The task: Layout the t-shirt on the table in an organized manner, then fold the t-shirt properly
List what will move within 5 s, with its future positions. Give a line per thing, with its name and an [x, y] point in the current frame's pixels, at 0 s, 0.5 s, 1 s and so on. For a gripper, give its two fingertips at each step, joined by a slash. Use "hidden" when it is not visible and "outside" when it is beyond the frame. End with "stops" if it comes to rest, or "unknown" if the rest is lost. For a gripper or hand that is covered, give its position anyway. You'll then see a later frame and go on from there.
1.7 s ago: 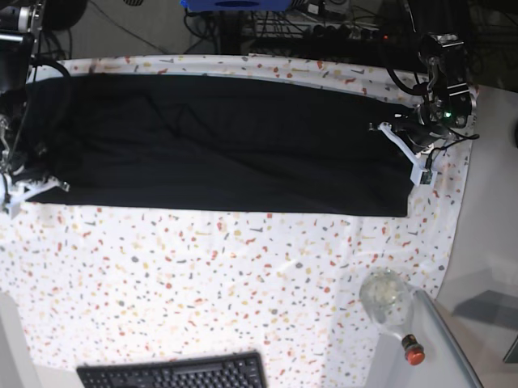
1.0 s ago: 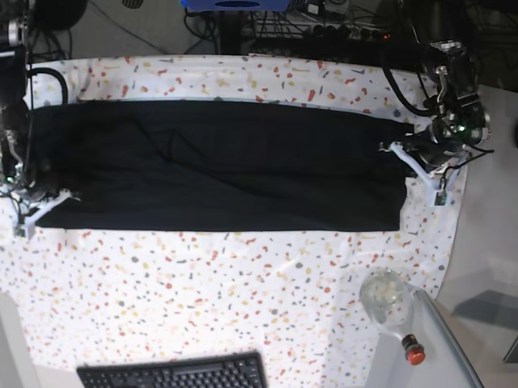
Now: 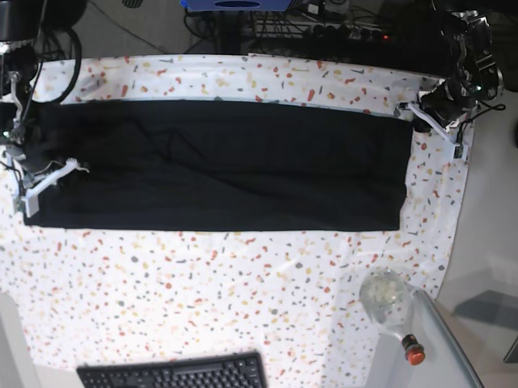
black t-shirt: [215, 167] [215, 167] [215, 167] [214, 166] [220, 165] [242, 163] [207, 161] [196, 161] [191, 161] stops
robot's left gripper: [418, 127]/[418, 127] [444, 156]/[442, 157] [434, 172]/[407, 186] [396, 181]/[367, 190] [372, 174]/[371, 174] [403, 176]/[402, 176] [300, 167]/[299, 167] [250, 176]/[249, 175] [230, 171]/[229, 170] [220, 181]/[219, 181] [220, 179]/[219, 179]
robot's right gripper: [63, 190]/[62, 190] [73, 187]/[73, 187] [93, 181]/[93, 181] [91, 181]/[91, 181] [91, 180]/[90, 180] [78, 169]/[78, 169] [65, 170]/[65, 170] [64, 170]/[64, 170] [64, 171]/[64, 171] [64, 174]/[64, 174] [63, 179]/[63, 179]

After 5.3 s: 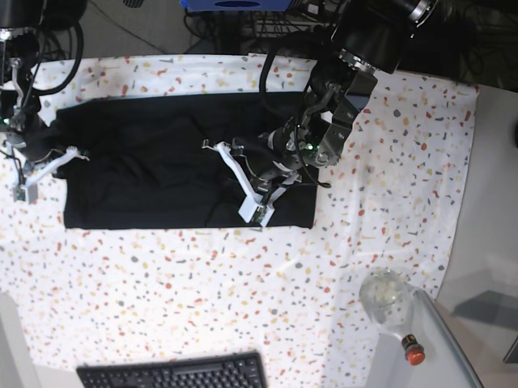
robot's left gripper: [222, 180]/[219, 179] [198, 163]/[168, 141] [182, 161]/[162, 140] [368, 165]/[368, 165] [420, 143]/[420, 143] [410, 142]/[410, 142] [405, 140]/[405, 140] [360, 137]/[360, 137] [323, 141]/[323, 141] [298, 144]/[298, 144] [295, 148]/[295, 148]
robot's right gripper: [63, 179]/[63, 179] [63, 181]/[63, 181] [63, 182]/[62, 182] [63, 192]/[63, 192] [175, 174]/[165, 175] [193, 109]/[193, 109] [96, 206]/[62, 197] [60, 191]/[36, 175] [100, 173]/[74, 164] [102, 172]/[90, 168] [88, 186]/[86, 186]

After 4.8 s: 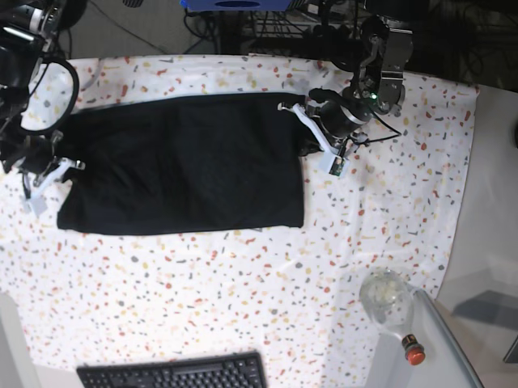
black t-shirt: [185, 165] [194, 168] [210, 166] [219, 164] stops
robot's left gripper: [296, 146]/[296, 146] [279, 156]/[279, 156] [266, 151]/[266, 151] [267, 150]/[267, 150] [329, 149]/[329, 149] [359, 121]/[359, 121] [435, 128]/[435, 128] [458, 107]/[457, 107] stops
robot's right gripper: [88, 181]/[87, 181] [121, 196]/[119, 197] [195, 177]/[193, 177] [217, 177]/[215, 177] [255, 168]/[223, 171] [292, 152]/[260, 163] [350, 139]/[320, 162] [199, 208]/[199, 208] [169, 176]/[169, 176] [223, 201]/[223, 201] [274, 246]/[274, 246]

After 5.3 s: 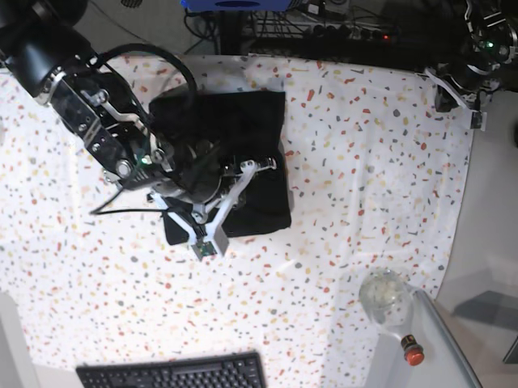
robot's left gripper: [441, 107]/[441, 107] [433, 104]/[433, 104] [434, 102]/[434, 102] [439, 103]/[439, 103] [438, 103]/[438, 103] [441, 104]/[441, 104] [438, 103]/[438, 103] [423, 102]/[423, 102] [444, 69]/[444, 68] outside outside
robot's right gripper: [238, 209]/[238, 209] [190, 161]/[190, 161] [179, 180]/[179, 180] [184, 158]/[184, 158] [245, 102]/[245, 102] [255, 118]/[254, 118] [223, 142]/[222, 142] [143, 127]/[143, 127] [121, 73]/[121, 73] outside outside

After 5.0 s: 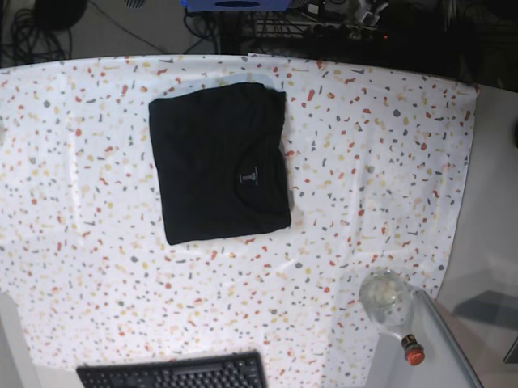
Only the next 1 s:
robot's left gripper: outside outside [308, 8]/[307, 8]
robot's right gripper: outside [104, 17]/[104, 17] [112, 23]/[112, 23]

